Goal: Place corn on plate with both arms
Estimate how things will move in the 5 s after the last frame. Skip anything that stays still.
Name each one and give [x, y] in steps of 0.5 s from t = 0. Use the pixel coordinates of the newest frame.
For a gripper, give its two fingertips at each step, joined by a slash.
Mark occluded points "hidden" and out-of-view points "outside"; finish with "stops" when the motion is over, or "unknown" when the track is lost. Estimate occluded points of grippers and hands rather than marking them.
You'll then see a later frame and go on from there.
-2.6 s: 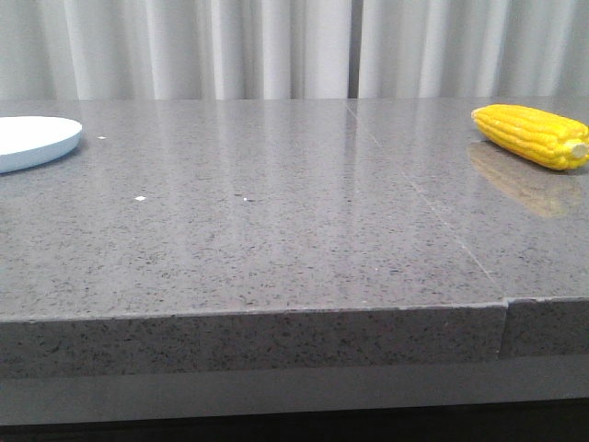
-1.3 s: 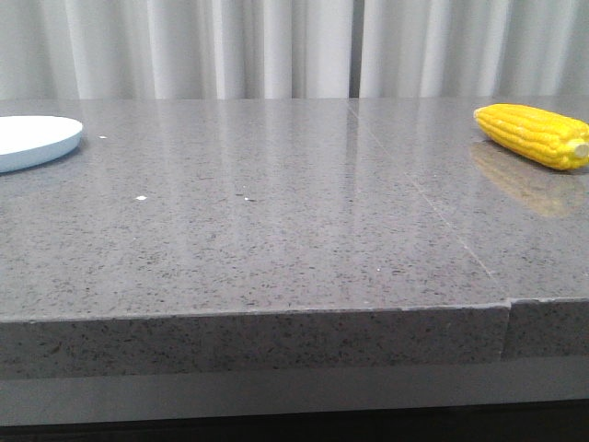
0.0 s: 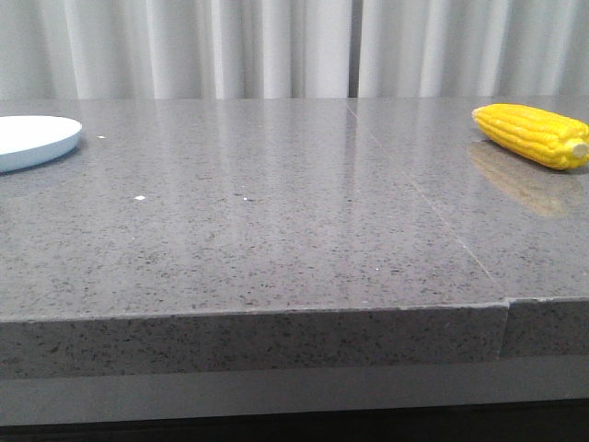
light blue plate: [2, 144] [2, 144] [2, 144] [2, 144] [2, 144] [3, 142] [13, 121] [24, 101] [176, 99] [257, 156] [266, 174]
robot's left gripper: outside outside outside outside outside outside outside outside [101, 70]/[102, 69] [189, 129]/[190, 129] [165, 109]/[201, 97]

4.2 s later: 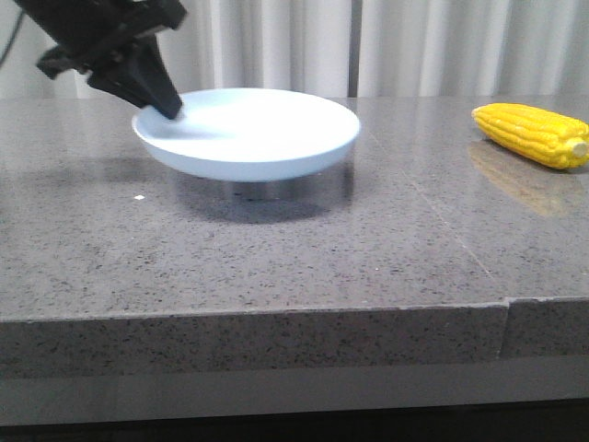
light blue plate: [247, 134] [266, 174] stops
robot's left gripper: [165, 99]/[166, 98] [181, 133]/[198, 128] [152, 18]/[192, 7] outside outside outside stops
robot's right gripper: outside outside outside outside outside outside outside outside outside [509, 96]/[560, 102] [493, 119]/[528, 123]

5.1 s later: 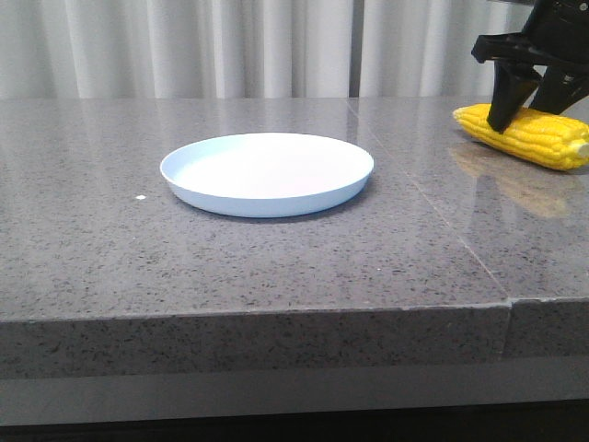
yellow corn cob: [527, 135] [515, 89] [351, 62] [328, 93] [306, 123] [283, 153] stops
robot's right gripper: [493, 119]/[526, 122] [484, 72]/[517, 76] [325, 40]/[358, 45] [251, 116]/[287, 118] [244, 117]/[292, 119] outside/[339, 0] outside outside outside outside outside

